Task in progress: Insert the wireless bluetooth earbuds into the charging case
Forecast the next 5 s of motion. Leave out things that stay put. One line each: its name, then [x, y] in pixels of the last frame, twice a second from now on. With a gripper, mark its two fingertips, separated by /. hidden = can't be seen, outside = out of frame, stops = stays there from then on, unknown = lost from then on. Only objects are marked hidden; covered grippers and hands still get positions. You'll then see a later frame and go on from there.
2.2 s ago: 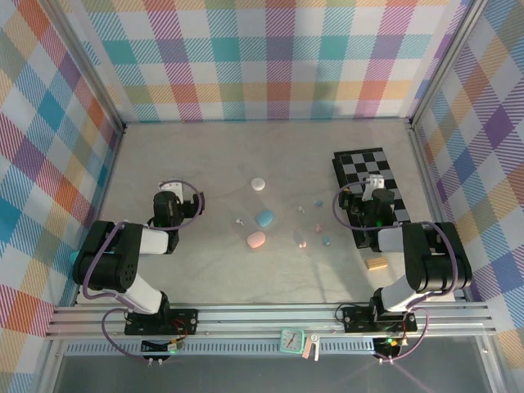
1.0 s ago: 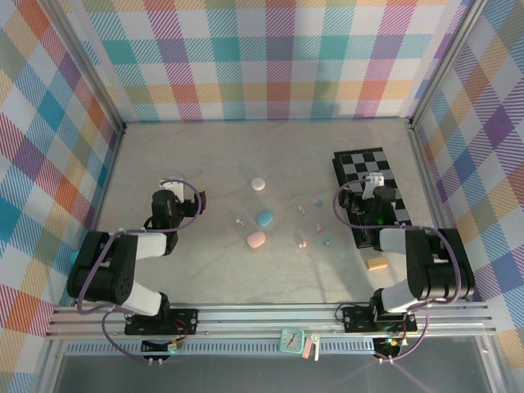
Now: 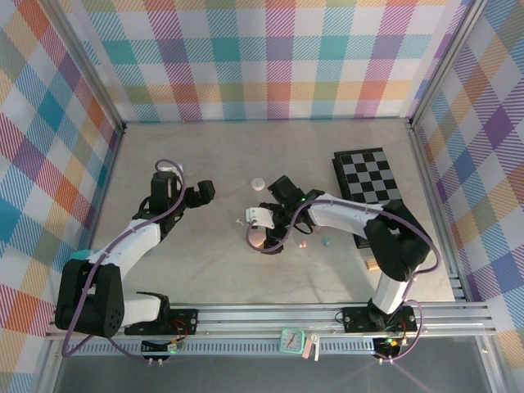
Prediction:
pink charging case: [256, 239] [256, 239] [256, 240] [258, 235] [265, 219] [273, 203] [272, 206] stops
robot's left gripper: [183, 191]/[208, 185] [184, 192]/[209, 187] [184, 192]/[209, 187] [185, 191]/[210, 186] [212, 185]/[236, 197] [256, 201]/[266, 221] [266, 205]/[271, 222] [269, 206]/[272, 219] stops
robot's right gripper: [261, 247]/[259, 220] [258, 252]/[255, 232] [260, 249]/[258, 234] [260, 245]/[259, 235] [272, 218]/[273, 208] [277, 211]/[278, 202] [275, 215]/[275, 206] stops

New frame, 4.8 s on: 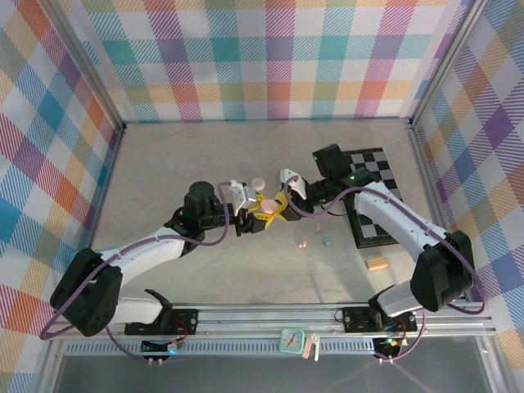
robot's right gripper: [275, 213]/[275, 205] [275, 213]/[275, 205] [276, 213]/[276, 205] [276, 215]/[277, 203] [279, 212]/[281, 195] [280, 203]/[285, 183] [284, 196]/[292, 171] [281, 198]/[291, 173] [280, 194]/[293, 169] [304, 194]/[324, 176] [312, 213]/[329, 221]

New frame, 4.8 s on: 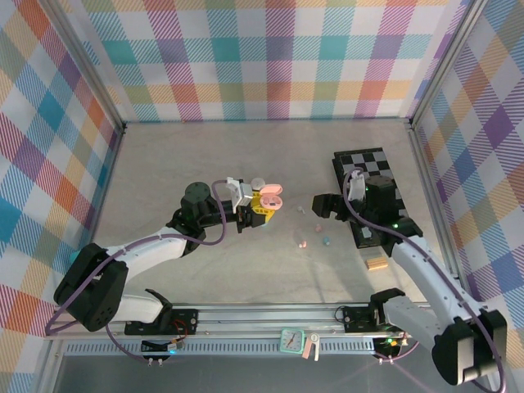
pink earbud: [303, 245] [303, 245] [303, 245] [301, 244] [300, 244] [300, 244] [303, 236] [310, 233] [292, 210] hidden hidden
robot's right gripper: [313, 200]/[335, 201] [304, 229]/[317, 238] [299, 237]/[309, 244] [297, 239]/[304, 244] [296, 239]/[302, 244] [298, 241]/[301, 243] [304, 231]/[307, 233] [310, 228]/[315, 231] [292, 203]/[297, 204] [276, 192]/[280, 193] [269, 195]/[273, 195]

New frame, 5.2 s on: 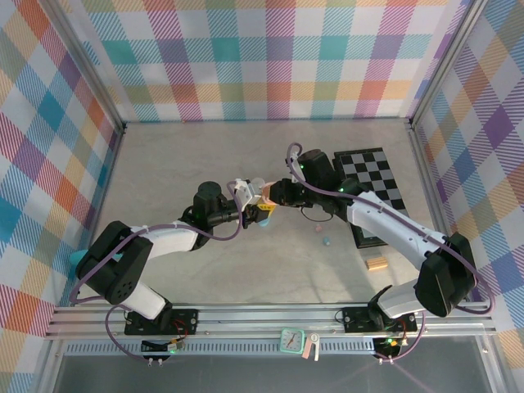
pink charging case: [272, 193] [270, 194] [269, 195] [267, 192] [266, 193] [266, 193] [261, 190] [240, 180] [235, 178] stops
pink earbud: hidden hidden [272, 198] [270, 195] [269, 196] [269, 197] [264, 194] [244, 184] [239, 181] stops
robot's left gripper: [270, 196]/[273, 205] [269, 198]/[273, 206] [267, 198]/[271, 206] [266, 194]/[269, 202] [265, 195]/[269, 203] [265, 196]/[269, 205] [260, 192]/[264, 200] [239, 183]/[244, 190] [236, 182]/[241, 188] stops
robot's right gripper: [269, 195]/[273, 196] [265, 196]/[272, 197] [299, 202]/[310, 203] [317, 218]/[329, 223] [309, 223]/[322, 226] [307, 226]/[319, 230] [308, 231]/[322, 234] [306, 227]/[318, 224] [307, 228]/[316, 222] [311, 231]/[318, 226] [313, 230]/[318, 227]

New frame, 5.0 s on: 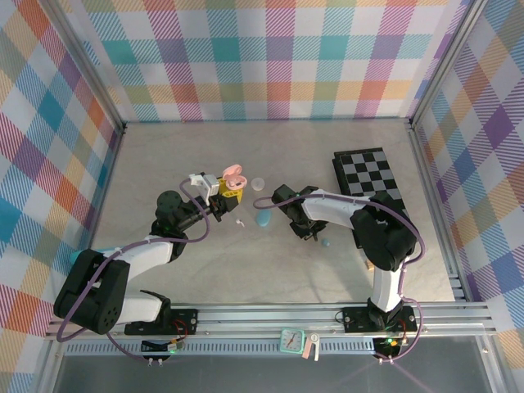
pink charging case: [235, 178] [237, 179] [245, 182] [264, 190] [267, 191] [268, 192] [269, 192] [269, 192] [269, 192] [268, 191] [268, 186]
pink earbud: [239, 181] [241, 183] [249, 186] [268, 194] [271, 196] [272, 196] [273, 196] [273, 196] [273, 196] [273, 196] hidden
robot's left gripper: [235, 182]/[241, 189] [236, 184]/[241, 191] [246, 186]/[251, 194] [265, 196]/[268, 204] [269, 195]/[271, 204] [270, 197]/[272, 205] [270, 196]/[272, 205] [270, 196]/[272, 205] [270, 195]/[272, 204] [270, 195]/[272, 204] [270, 191]/[272, 199]
robot's right gripper: [313, 230]/[318, 227] [312, 224]/[316, 222] [302, 203]/[306, 202] [280, 191]/[283, 190] [276, 192]/[279, 191] [275, 192]/[278, 192] [275, 193]/[278, 192] [273, 191]/[280, 190] [272, 171]/[287, 169] [273, 179]/[291, 179] [276, 180]/[289, 184]

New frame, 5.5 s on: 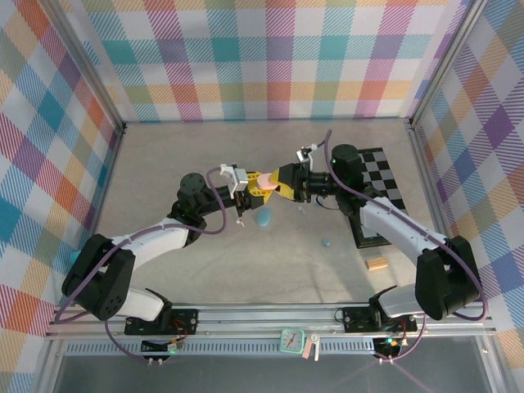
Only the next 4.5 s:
pink charging case: [267, 181] [271, 181] [275, 180] [277, 174] [279, 172] stops
robot's left gripper: [268, 181]/[271, 190] [268, 178]/[272, 187] [263, 174]/[273, 200] [246, 186]/[262, 210] [237, 198]/[260, 212] [243, 208]/[270, 215] [251, 218]/[270, 225] [252, 221]/[267, 227] [257, 220]/[267, 224] [262, 213]/[270, 219]
robot's right gripper: [270, 179]/[273, 188] [270, 179]/[271, 183] [276, 184]/[278, 188] [279, 174]/[282, 177] [279, 169]/[284, 173] [292, 167]/[307, 174] [300, 180]/[317, 187] stops

